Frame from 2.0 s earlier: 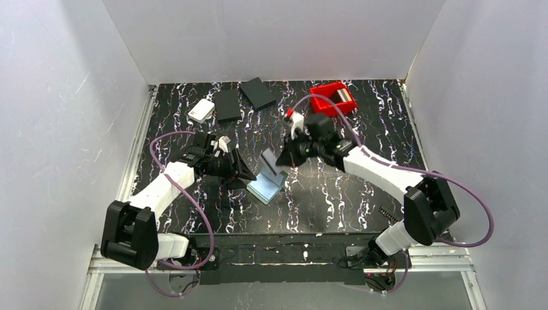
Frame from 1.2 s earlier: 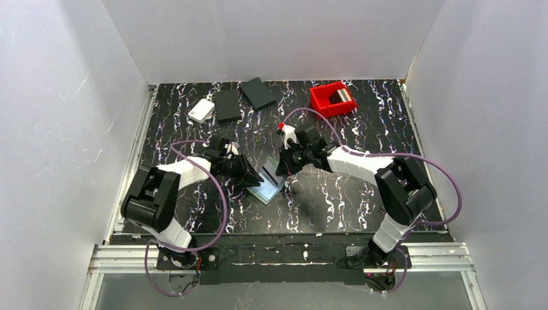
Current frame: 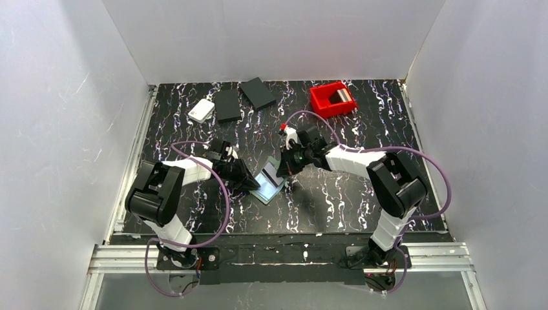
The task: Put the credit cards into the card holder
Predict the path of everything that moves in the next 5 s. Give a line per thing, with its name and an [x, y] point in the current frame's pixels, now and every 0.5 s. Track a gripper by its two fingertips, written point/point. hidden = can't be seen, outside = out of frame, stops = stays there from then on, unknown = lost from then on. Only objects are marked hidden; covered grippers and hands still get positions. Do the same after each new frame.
silver card with black stripe: [273, 175] [275, 176] [275, 177] [275, 177] [274, 177] [271, 181] [271, 181] [271, 183] stops
robot's right gripper: [277, 175]/[277, 175] [280, 177]/[280, 177] [279, 179]/[279, 179] [277, 180]/[277, 180] [278, 182]/[278, 182] [274, 184]/[274, 184] stops

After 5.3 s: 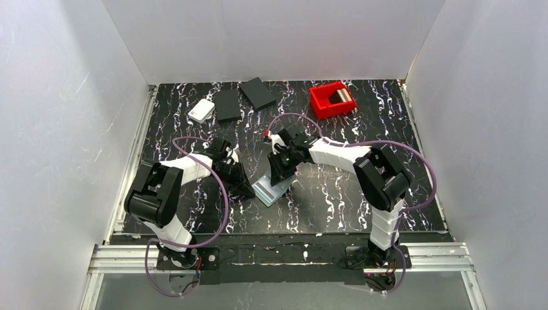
robot's left gripper: [253, 194]/[255, 193] [254, 192]/[257, 190] [258, 186]/[262, 182] [258, 188]/[263, 182] [256, 191]/[264, 185] [258, 190]/[263, 186] [260, 188]/[265, 184] [266, 178]/[271, 175] [274, 178]/[280, 173] [272, 177]/[283, 168] [266, 178]/[279, 171]
robot's right gripper: [271, 184]/[273, 184] [274, 186]/[274, 186] [274, 186]/[274, 186] [274, 186]/[274, 186] [274, 186]/[274, 186] [274, 186]/[274, 186] [274, 186]/[274, 186] [275, 183]/[276, 183] [288, 166]/[293, 165] [287, 166]/[294, 165] [314, 102]/[333, 101]

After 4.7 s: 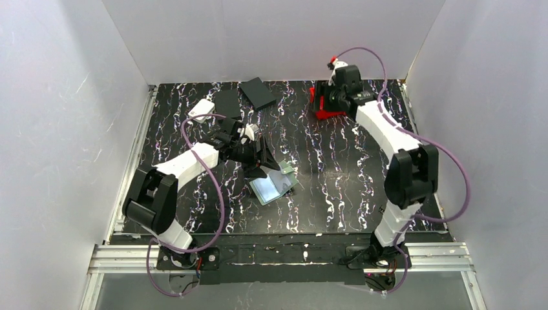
robot's left gripper: [267, 176]/[280, 169] [258, 185]/[272, 180] [259, 185]/[273, 179] [260, 184]/[274, 178] stops
robot's right gripper: [311, 107]/[328, 107] [328, 95]/[349, 88] [332, 96]/[351, 87] [335, 103]/[350, 96] [339, 98]/[349, 94] [340, 97]/[348, 93] [341, 96]/[349, 92] [337, 98]/[352, 91] [341, 96]/[353, 89] [339, 97]/[354, 89] [343, 96]/[351, 92]

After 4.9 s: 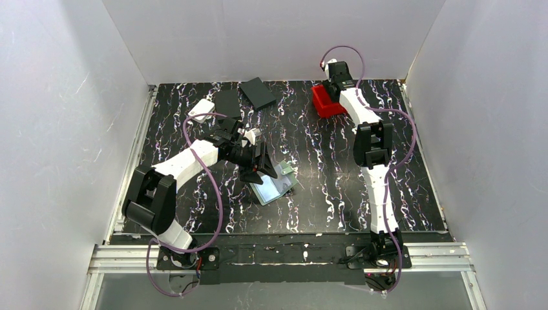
black credit card: hidden hidden hidden hidden hidden [272, 124] [265, 129] [259, 132] [258, 131] [258, 148] [264, 183]
robot's left gripper: [263, 183]/[277, 177] [263, 183]/[277, 177] [264, 183]/[277, 177] [264, 183]/[277, 177] [263, 179]/[276, 172] [258, 147]/[265, 135] [249, 147]/[256, 133] [255, 135]/[257, 130] [255, 131]/[255, 130] [253, 147]/[253, 147] [263, 183]/[264, 182]
robot's right gripper: [340, 98]/[353, 91] [345, 95]/[350, 93] [348, 93]/[349, 93] [348, 86]/[348, 86] [349, 74]/[349, 74] [280, 120]/[280, 120] [264, 121]/[264, 121] [263, 122]/[263, 122] [261, 127]/[261, 127] [271, 144]/[282, 146] [279, 171]/[282, 170]

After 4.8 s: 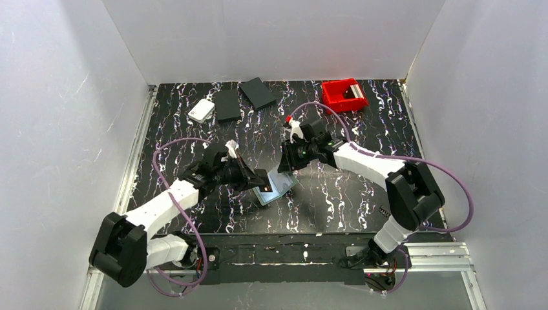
black credit card: [263, 181] [265, 188] [269, 189] [271, 189] stops
robot's left gripper: [263, 182]/[263, 182] [267, 189]/[268, 189] [271, 190]/[272, 190] [273, 189]/[273, 189] stops
robot's right gripper: [278, 170]/[283, 169] [286, 175]/[286, 175] [292, 177]/[292, 177] stops

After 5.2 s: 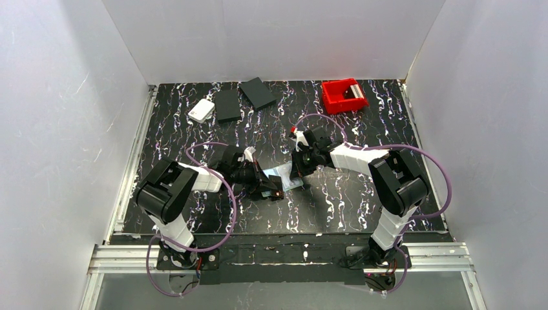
black credit card: [275, 187] [276, 185] [277, 180] [277, 178] [277, 177] [279, 177] [280, 176] [281, 176] [283, 174] [276, 176] [272, 177]
robot's left gripper: [276, 188]/[276, 188] [277, 186]/[278, 186] [278, 181]/[279, 181] [278, 179]/[278, 179] [277, 178]/[278, 178] [279, 178]/[279, 178] [280, 177]/[280, 177] [281, 177]/[281, 177] [282, 177]/[283, 176] [286, 176]/[289, 172] [279, 179]/[291, 172]

